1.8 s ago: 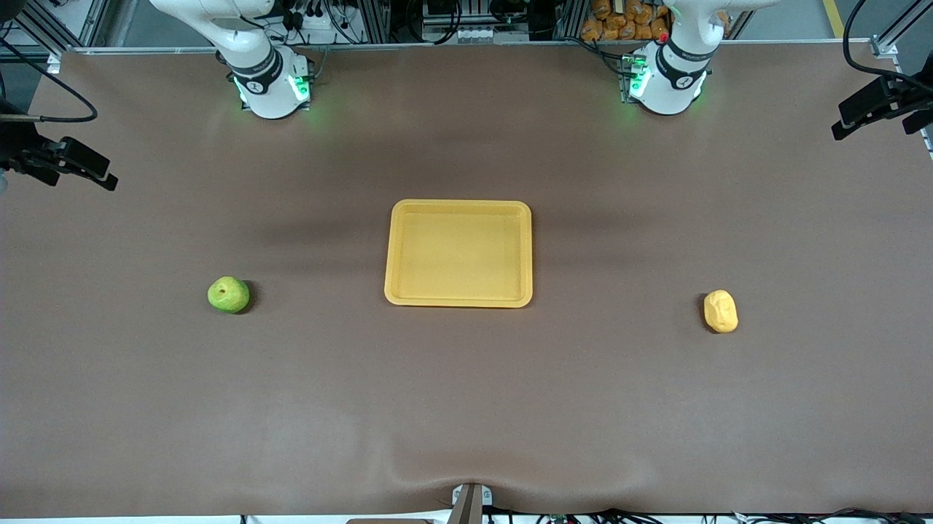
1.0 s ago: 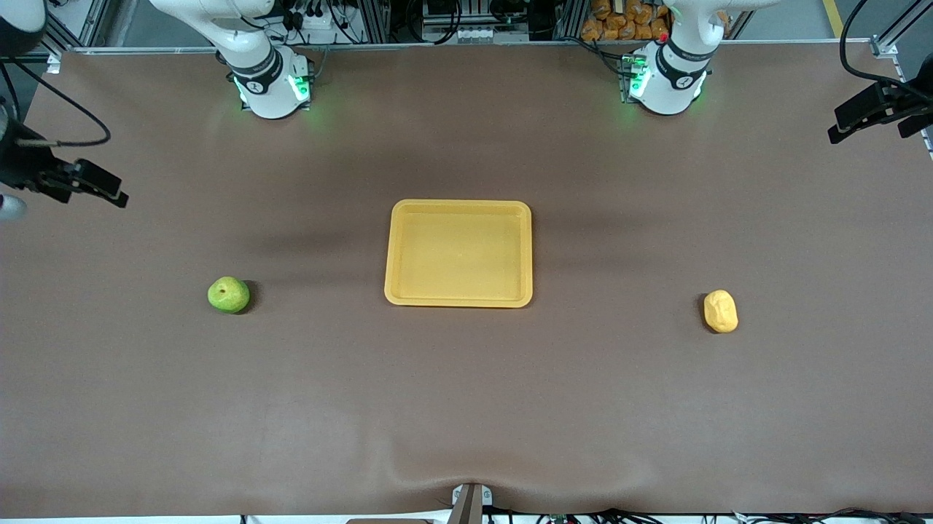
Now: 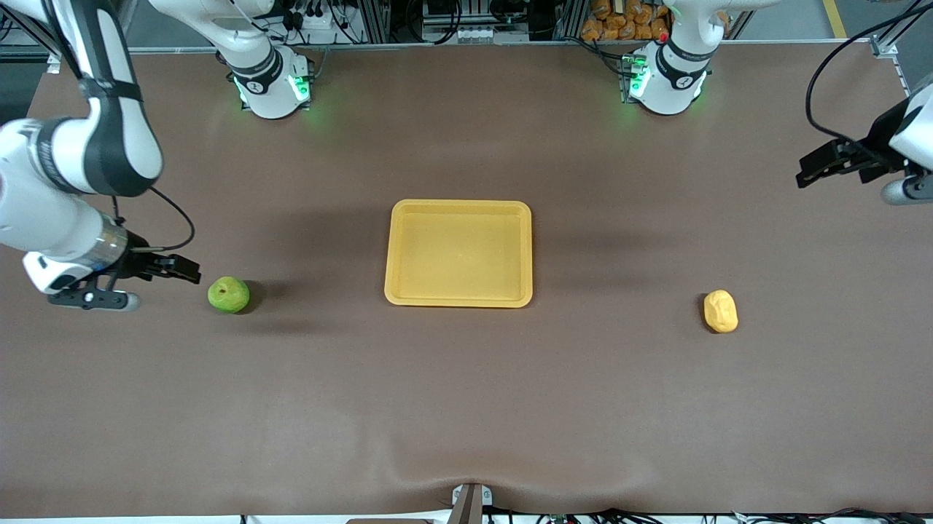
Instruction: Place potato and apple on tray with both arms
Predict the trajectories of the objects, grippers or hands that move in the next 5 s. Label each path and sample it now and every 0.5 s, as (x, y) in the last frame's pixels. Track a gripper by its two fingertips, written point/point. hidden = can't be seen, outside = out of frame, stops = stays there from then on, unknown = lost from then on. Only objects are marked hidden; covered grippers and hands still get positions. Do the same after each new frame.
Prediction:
green apple: (229, 294) (229, 294) (229, 294) (229, 294) (242, 285) (260, 272) (335, 252) (400, 237) (410, 241) stops
yellow potato: (720, 310) (720, 310) (720, 310) (720, 310) (720, 310) (720, 310) (720, 310) (721, 311) (725, 313) (714, 312) (671, 294)
robot's left gripper: (806, 184)/(866, 179) (777, 216)/(831, 212) (746, 258)/(794, 255) (740, 285)/(784, 281) (726, 302)/(768, 297) (713, 308)/(752, 304) (716, 312)/(755, 307) (716, 314)/(753, 309) (719, 317)/(741, 314) (711, 315)/(733, 313) (665, 298)/(688, 297)
robot's right gripper: (149, 276)/(194, 278) (180, 279)/(221, 282) (199, 288)/(237, 290) (210, 293)/(246, 296) (209, 301)/(242, 304) (240, 273)/(274, 279) (330, 246)/(364, 259) (389, 228)/(419, 244) (394, 233)/(423, 250) (397, 230)/(429, 248) (374, 231)/(409, 250)

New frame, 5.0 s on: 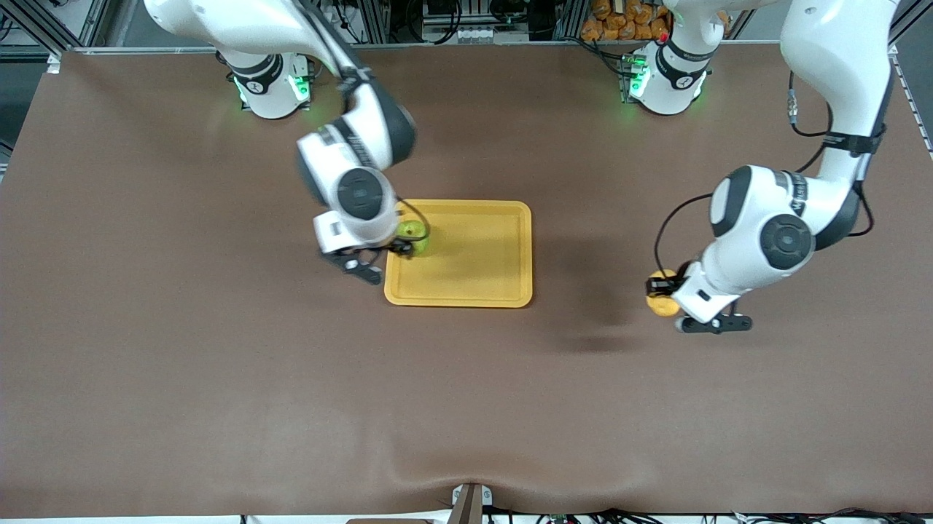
yellow potato: (663, 293) (581, 265) hidden hidden hidden hidden (512, 253) stops
robot's left gripper: (658, 296)/(681, 295) (574, 269)/(597, 267) (516, 245)/(538, 240) (503, 253)/(524, 250) (504, 255)/(524, 253) (497, 268)/(535, 262) (558, 290)/(605, 277) (682, 264)/(736, 250) (772, 225)/(835, 213) (810, 187)/(877, 181) (794, 151)/(858, 146)
robot's right gripper: (364, 232)/(401, 251) (233, 243)/(278, 257) (98, 214)/(148, 221) (52, 183)/(106, 190) (45, 175)/(100, 180) (28, 172)/(85, 177) (14, 169)/(74, 175) stops

